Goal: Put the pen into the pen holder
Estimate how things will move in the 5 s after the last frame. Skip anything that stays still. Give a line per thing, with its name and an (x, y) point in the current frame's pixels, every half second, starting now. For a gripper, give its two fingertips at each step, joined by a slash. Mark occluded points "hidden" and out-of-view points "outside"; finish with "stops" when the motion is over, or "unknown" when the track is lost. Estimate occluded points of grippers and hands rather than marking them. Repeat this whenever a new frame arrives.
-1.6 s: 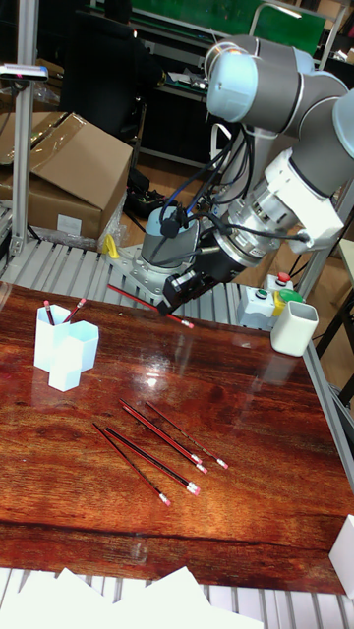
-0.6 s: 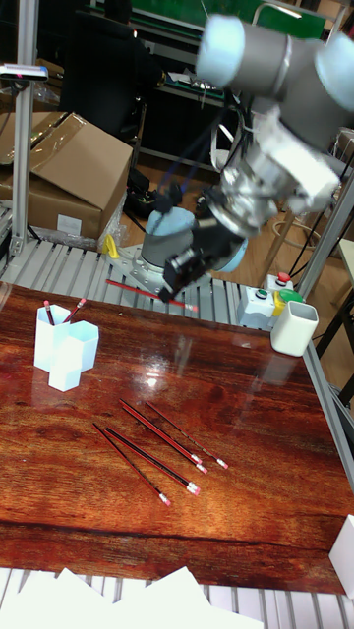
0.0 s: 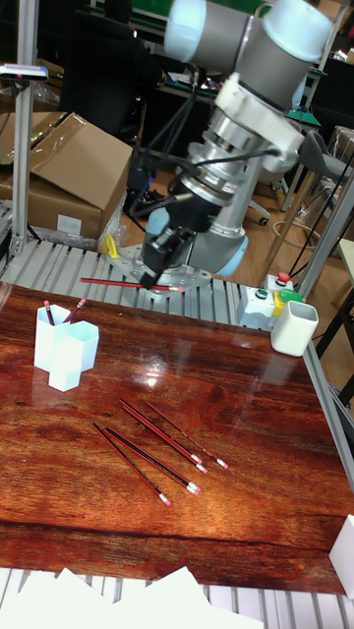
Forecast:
red pencil with pink eraser: (132, 285) (120, 268) (107, 252) (97, 239) (100, 236) (102, 240) (101, 251) (94, 255) (87, 259) (70, 253) (45, 240)
black two-finger gripper: (145, 287)/(148, 285) (131, 272)/(134, 270) (117, 257)/(120, 255) (107, 244)/(110, 242) (109, 236)/(113, 234) (112, 236)/(116, 234) (110, 244)/(114, 243) (103, 248)/(107, 247) (96, 252)/(100, 250) (79, 247)/(83, 246) (55, 237)/(59, 235)

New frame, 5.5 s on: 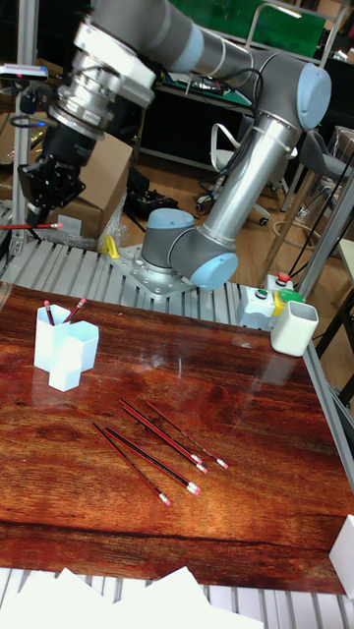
red pencil with pink eraser: (21, 227) (40, 233) (59, 239) (78, 245) (82, 252) (84, 260) (83, 268) (79, 280) (74, 291) (72, 298) (70, 303)
black two-finger gripper: (31, 226)/(35, 225) (48, 229)/(52, 228) (64, 233)/(69, 231) (81, 236)/(86, 234) (85, 243)/(90, 241) (86, 251)/(91, 249) (85, 258)/(90, 257) (81, 270)/(86, 268) (77, 281)/(82, 280) (74, 288)/(79, 286) (71, 293)/(76, 291)

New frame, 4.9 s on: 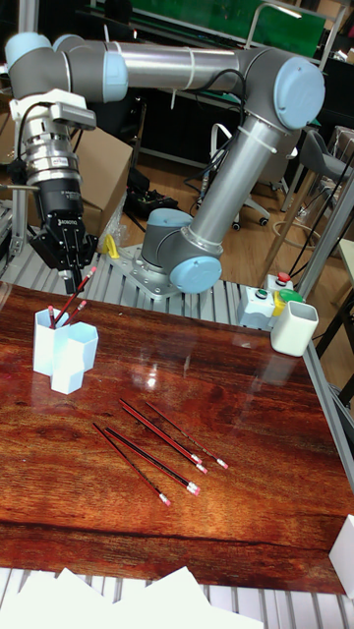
red pencil with pink eraser: (70, 303) (69, 304) (67, 306) (66, 308) (64, 317) (62, 325) (61, 331) stops
black two-finger gripper: (71, 293)/(76, 291) (70, 294)/(75, 293) (68, 296)/(74, 295) (67, 298)/(72, 296) (62, 285)/(68, 284) (58, 272)/(64, 272) (59, 264)/(64, 264) (73, 263)/(77, 264) (75, 258)/(80, 260) (77, 253)/(83, 255) (92, 260)/(99, 261)

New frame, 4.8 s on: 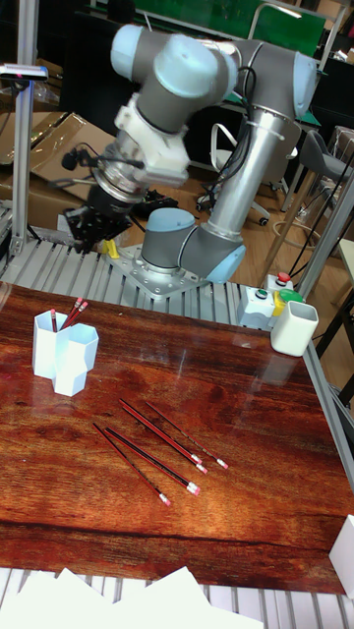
black two-finger gripper: (78, 250)/(85, 252) (114, 273)/(120, 274) (138, 292)/(145, 291) (147, 306)/(154, 303) (165, 327)/(169, 322) (180, 344)/(182, 338) (183, 348)/(184, 342) (192, 364)/(192, 358) (201, 381)/(200, 375) (208, 399)/(206, 393) (207, 429)/(207, 422)

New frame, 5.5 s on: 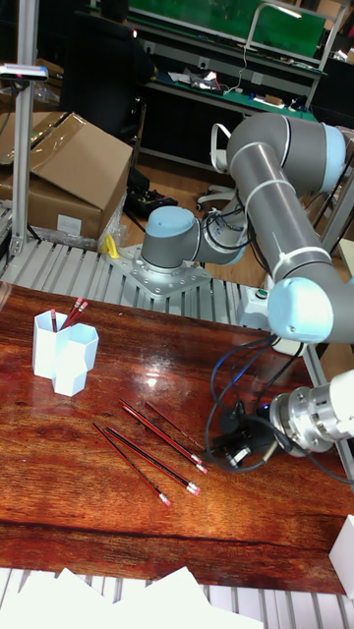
red pencil with pink eraser: (187, 435) (187, 435) (187, 435) (187, 435) (189, 434) (194, 430) (205, 419) (216, 408) (224, 404) (226, 403) (224, 400)
black two-finger gripper: (206, 458)/(207, 452) (201, 452)/(202, 446) (197, 448)/(198, 442) (194, 445)/(195, 441) (197, 444)/(198, 439) (202, 440)/(204, 436) (213, 427)/(215, 423) (224, 414)/(226, 411) (232, 411)/(234, 407) (233, 410)/(235, 407) (231, 408)/(233, 405)

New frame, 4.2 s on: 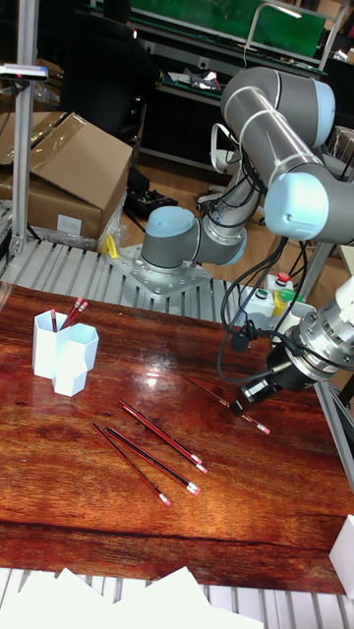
red pencil with pink eraser: (227, 405) (225, 402) (224, 399) (212, 367) (193, 326) (173, 304) (155, 283) (142, 267) (129, 252) (113, 236) (90, 218)
black two-finger gripper: (234, 412)/(236, 408) (232, 409)/(234, 406) (230, 407)/(233, 404) (219, 373)/(221, 370) (200, 331)/(203, 329) (180, 308)/(183, 306) (161, 287)/(165, 285) (148, 269)/(152, 268) (135, 252)/(139, 251) (119, 234)/(123, 233) (94, 219)/(98, 218)

